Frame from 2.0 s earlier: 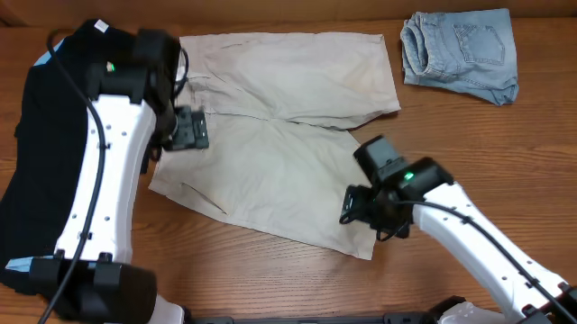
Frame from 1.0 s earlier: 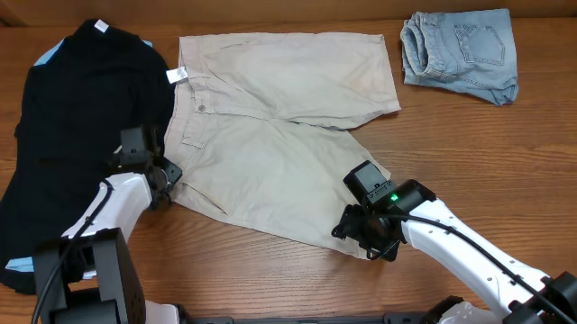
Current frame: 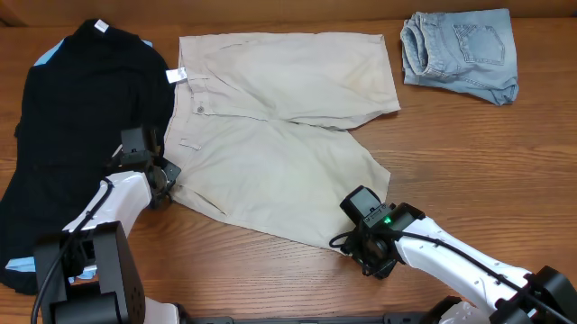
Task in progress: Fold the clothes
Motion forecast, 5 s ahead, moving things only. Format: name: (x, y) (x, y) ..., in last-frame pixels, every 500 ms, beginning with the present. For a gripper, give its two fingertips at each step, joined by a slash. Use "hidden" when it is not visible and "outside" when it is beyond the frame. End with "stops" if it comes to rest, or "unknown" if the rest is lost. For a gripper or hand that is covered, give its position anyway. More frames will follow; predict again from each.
beige shorts: (278, 133) (281, 133) (282, 134) (283, 154) (282, 166) (282, 157) (279, 154) (278, 154) (277, 154) (283, 157) (311, 174)
robot's left gripper: (164, 184)/(164, 183) (168, 193)/(168, 192) (159, 181)/(159, 181) (145, 208)/(145, 208) (148, 202)/(148, 202) (143, 154)/(143, 153) (130, 128)/(143, 115) (145, 159)/(182, 137) (152, 165)/(192, 149) (153, 171)/(193, 155) (159, 168)/(199, 154)
robot's right gripper: (350, 252)/(369, 266) (380, 253)/(380, 253) (421, 176)/(421, 176) (435, 196)/(435, 196) (402, 129)/(402, 129) (382, 76)/(382, 76) (366, 73)/(397, 76) (358, 105)/(393, 108) (342, 150)/(369, 150) (354, 169)/(388, 179) (379, 195)/(416, 216)

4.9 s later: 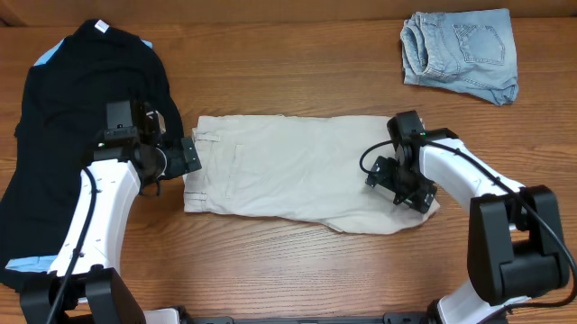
beige shorts: (309, 171) (314, 178) (314, 178) (318, 179) (323, 182) (291, 177) (252, 171) (234, 164) (226, 156) (234, 154) (245, 153)
robot's left gripper: (158, 172)/(197, 157) (181, 149)/(217, 145) (197, 150)/(228, 149) (221, 153)/(241, 151) (232, 162)/(233, 162) (200, 137)/(201, 137) (168, 125)/(169, 125) (165, 125)/(166, 125) (154, 109)/(155, 109) (182, 104)/(183, 104) (195, 105)/(196, 105)
robot's right gripper: (377, 189)/(413, 208) (388, 153)/(431, 170) (391, 151)/(437, 164) (392, 150)/(435, 162) (385, 146)/(423, 156) (388, 163)/(389, 163) (371, 166)/(371, 166) (350, 162)/(350, 162) (347, 171)/(347, 171) (331, 162)/(331, 162) (326, 173)/(326, 173)

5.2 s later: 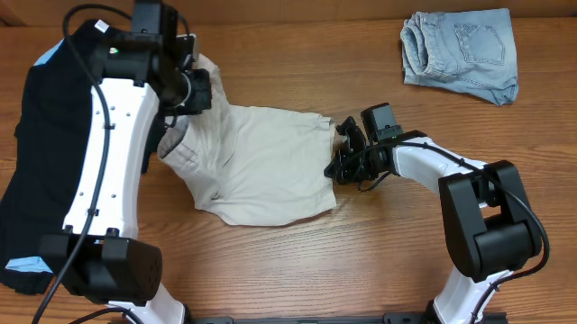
beige shorts: (248, 153) (269, 154) (271, 154) (273, 155) (279, 152) (285, 149) (290, 147) (349, 101) (410, 43) (460, 14) (482, 22)
robot's left gripper: (203, 103)/(204, 103) (267, 110)/(268, 110) (298, 120)/(317, 121) (252, 72)/(289, 76) (208, 71)/(246, 72) (207, 74)/(245, 75) (206, 74)/(246, 74) (204, 73)/(244, 74) (201, 73)/(241, 74) (199, 72)/(239, 74) (194, 62)/(235, 64)
robot's right gripper: (327, 173)/(327, 173) (327, 174)/(327, 174) (335, 167)/(336, 168) (327, 151)/(357, 156) (301, 166)/(334, 164) (311, 159)/(316, 159) (330, 142)/(331, 142) (362, 76)/(362, 76) (438, 13)/(439, 13) outside (515, 6)/(515, 6)

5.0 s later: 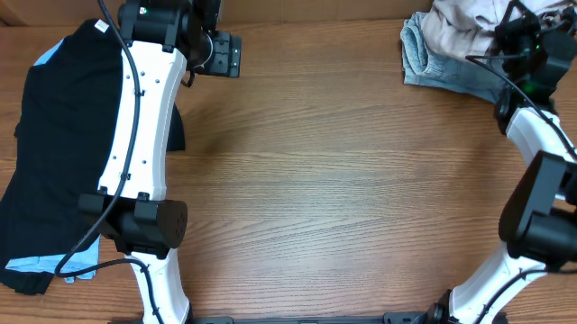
beige shorts: (482, 22) (480, 50) (481, 60) (481, 60) (481, 63) stops
robot's right gripper: (515, 6)/(515, 6) (483, 41)/(491, 62) (512, 56)/(534, 85) (498, 13)/(543, 28) (459, 69)/(497, 82) (463, 42)/(508, 55) (463, 29)/(524, 35) (467, 50)/(532, 55) (436, 111)/(494, 111) (412, 182)/(457, 182) (412, 184)/(457, 183)

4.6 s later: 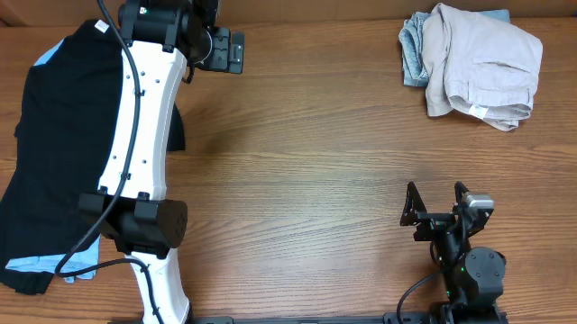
robot's left gripper: (188, 56)/(237, 59) (188, 56)/(237, 59) (188, 56)/(237, 59) (188, 56)/(236, 59) (119, 34)/(186, 34) (102, 137)/(162, 129) (126, 175)/(180, 173) (131, 181)/(185, 179) (149, 190)/(197, 188) stops

